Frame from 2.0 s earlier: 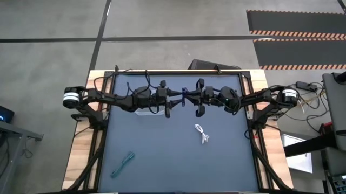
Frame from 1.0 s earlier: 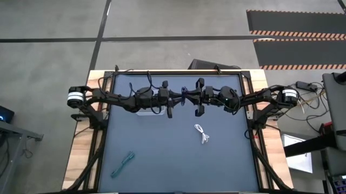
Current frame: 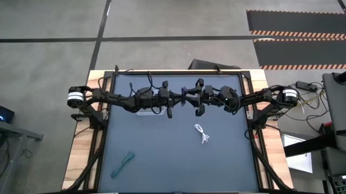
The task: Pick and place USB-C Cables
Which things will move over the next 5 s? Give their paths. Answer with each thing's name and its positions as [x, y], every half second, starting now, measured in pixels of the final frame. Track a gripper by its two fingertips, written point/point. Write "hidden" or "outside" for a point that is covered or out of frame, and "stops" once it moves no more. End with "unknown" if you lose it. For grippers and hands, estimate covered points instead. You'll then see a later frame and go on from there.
dark blue bundled cable: [183, 96] [182, 96] [173, 95] [164, 96] [155, 101] [149, 103] [148, 103] [149, 103] [149, 104] stops
robot's left gripper: [185, 96]/[185, 97] [184, 97]/[184, 98] [176, 97]/[176, 98] [163, 98]/[163, 99] [149, 104]/[149, 105] [148, 104]/[148, 104] [148, 103]/[148, 103] [149, 103]/[149, 104] [150, 103]/[150, 104] [149, 106]/[149, 106] [150, 106]/[150, 107]
robot's right gripper: [184, 95]/[184, 91] [186, 95]/[186, 91] [196, 93]/[196, 89] [200, 93]/[201, 89] stops

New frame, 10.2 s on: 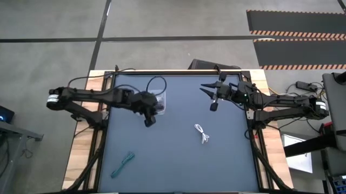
teal bundled cable: [123, 164] [123, 164] [123, 164] [123, 164] [123, 164] [123, 164] [123, 164] [128, 158] [135, 151] [142, 143] [157, 127]
robot's left gripper: [157, 111]/[158, 113] [154, 137]/[155, 139] [131, 160]/[133, 162] [127, 160]/[129, 162] [123, 158]/[127, 162] [123, 157]/[129, 162] [125, 157]/[129, 161] [128, 160]/[129, 161] [133, 157]/[133, 157] [146, 142]/[147, 142] [159, 125]/[159, 126]

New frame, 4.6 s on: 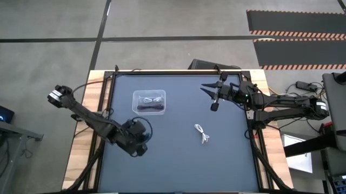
teal bundled cable: [145, 139] [159, 124] [164, 108] [164, 106] [165, 105] [165, 103] [165, 101] [165, 99] [165, 96] [162, 97] [154, 101]
robot's left gripper: [148, 138]/[148, 138] [162, 123]/[162, 123] [166, 106]/[166, 107] [167, 104]/[167, 104] [167, 103]/[167, 104] [167, 100]/[167, 100] [167, 99]/[167, 100] [167, 99]/[167, 99] [167, 94]/[167, 94] [166, 93]/[166, 94] [156, 102]/[156, 103]
robot's right gripper: [204, 86]/[204, 84] [202, 93]/[202, 91] [203, 97]/[203, 95] [210, 97]/[210, 95] [219, 98]/[219, 96] [223, 98]/[223, 96] [227, 99]/[227, 96] [228, 99]/[228, 97] [231, 101]/[231, 99] stops

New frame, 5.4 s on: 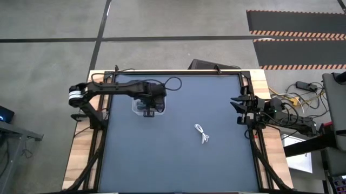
robot's left gripper: [155, 103]/[155, 103] [155, 102]/[155, 103] [155, 101]/[155, 102] [156, 101]/[156, 102] [156, 101]/[156, 102] [156, 103]/[156, 103] [157, 102]/[157, 103] [157, 102]/[157, 103] [156, 99]/[156, 100] [156, 99]/[156, 100] [157, 97]/[157, 101]
robot's right gripper: [231, 102]/[231, 100] [230, 102]/[231, 100] [230, 102]/[230, 100] [230, 102]/[230, 100] [229, 103]/[230, 101] [229, 103]/[230, 101] [229, 103]/[230, 101] [230, 103]/[230, 101] [231, 102]/[231, 100] [233, 101]/[233, 99] [236, 97]/[236, 95]

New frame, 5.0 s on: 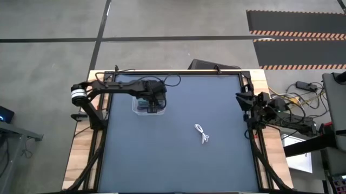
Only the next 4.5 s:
robot's left gripper: [157, 97]/[157, 101] [163, 89]/[163, 95] [171, 91]/[172, 97] [170, 93]/[171, 99] [166, 93]/[167, 99] [165, 93]/[166, 99] [164, 94]/[165, 100] [159, 93]/[161, 99] [156, 92]/[157, 98] [156, 92]/[158, 97]
robot's right gripper: [236, 97]/[236, 95] [236, 95]/[235, 93] [220, 98]/[220, 97] [211, 107]/[210, 106] [209, 116]/[209, 115] [207, 124]/[208, 123] [200, 132]/[202, 130] [197, 137]/[201, 133] [195, 139]/[198, 136] [195, 135]/[196, 134]

